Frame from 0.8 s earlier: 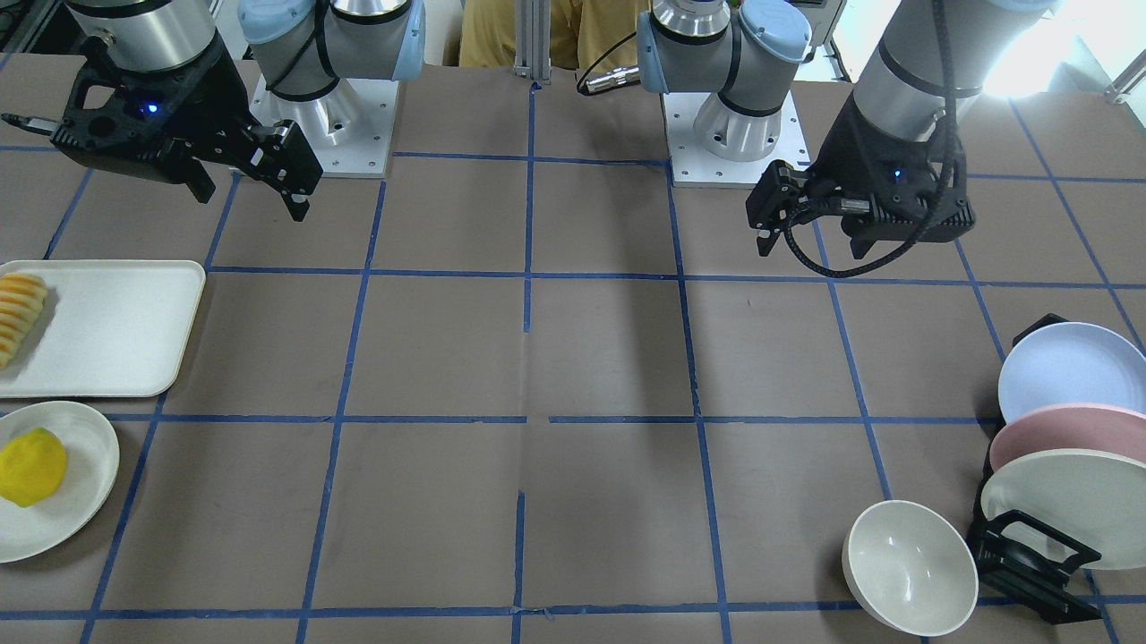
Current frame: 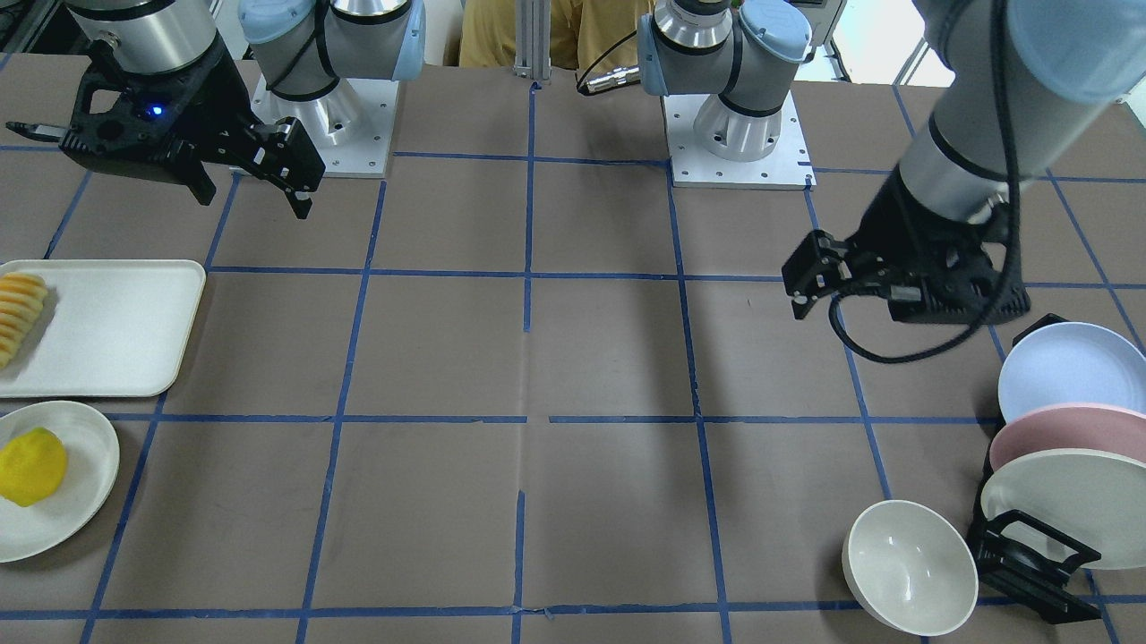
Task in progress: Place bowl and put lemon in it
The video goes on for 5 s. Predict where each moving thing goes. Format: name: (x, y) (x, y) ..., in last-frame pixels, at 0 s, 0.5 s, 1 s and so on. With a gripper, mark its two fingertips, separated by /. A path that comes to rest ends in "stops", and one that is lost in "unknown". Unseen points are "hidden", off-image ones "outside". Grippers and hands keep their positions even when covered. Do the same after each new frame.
white bowl: (910, 567) (910, 567) (910, 567) (910, 567) (910, 567) (909, 567) (899, 567) (888, 564) (829, 550) (764, 534) (676, 490)
yellow lemon: (30, 467) (30, 467) (30, 467) (30, 467) (30, 467) (30, 466) (20, 453) (58, 430) (102, 419) (147, 410) (188, 395)
robot's left gripper: (888, 315)/(800, 313) (990, 478)/(903, 471) (996, 555)/(919, 547) (988, 572)/(916, 567) (974, 569)/(906, 565) (960, 565)/(897, 565) (942, 564)/(901, 565) (923, 565)/(922, 565) (899, 554)/(899, 554) (726, 497)/(726, 497) (606, 433)/(606, 433)
robot's right gripper: (304, 211)/(217, 197) (233, 242)/(151, 223) (88, 335)/(3, 317) (48, 403)/outside (63, 440)/outside (82, 450)/(16, 449) (61, 428)/(12, 427) (97, 406)/(46, 400) (174, 390)/(125, 380) (206, 382)/(158, 372) (251, 369)/(203, 359)

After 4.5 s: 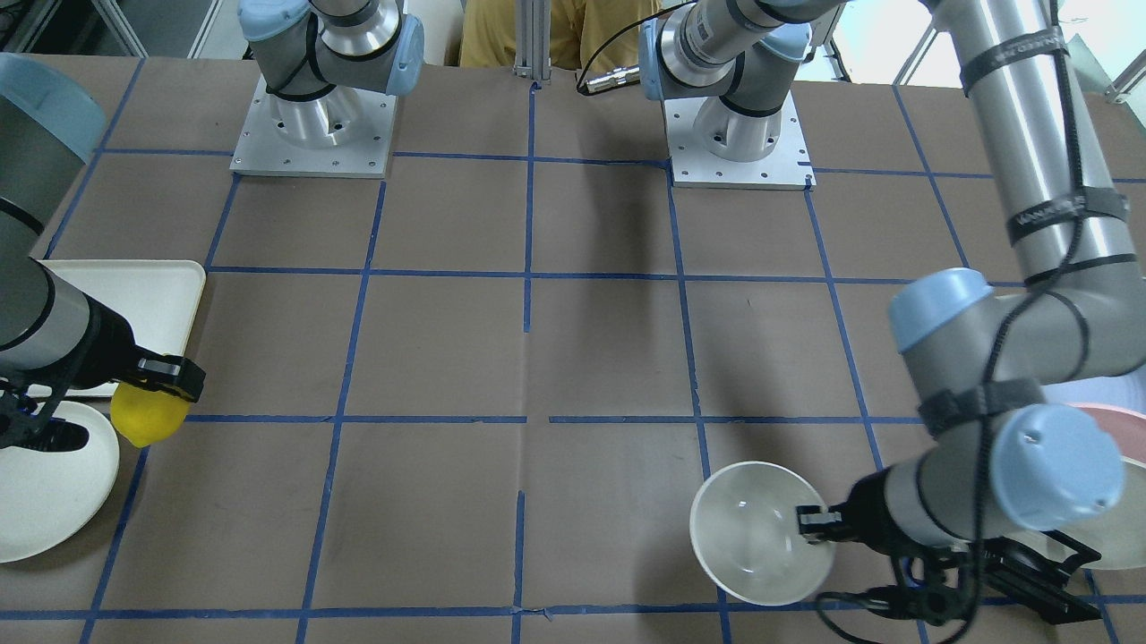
white bowl: (761, 533) (673, 489) (585, 444) (520, 411) stops
yellow lemon: (149, 410) (189, 394) (230, 378) (288, 371) (395, 386) (474, 399) (500, 409) (525, 419) stops
robot's left gripper: (719, 493)/(719, 493) (603, 431)/(603, 431) (574, 408)/(574, 408) (605, 414)/(576, 417) (753, 361)/(677, 362) (813, 287)/(728, 282) (821, 261)/(736, 255) (828, 259)/(744, 255) (833, 261)/(749, 257) (835, 253)/(750, 249) (840, 249)/(753, 244)
robot's right gripper: (207, 382)/(159, 371) (253, 369)/(206, 358) (287, 352)/(240, 342) (332, 344)/(286, 332) (409, 360)/(364, 350) (521, 378)/(478, 371) (560, 382)/(519, 375) (557, 403)/(517, 397) (550, 407)/(488, 394) (499, 374)/(429, 357) (349, 286)/(271, 264)

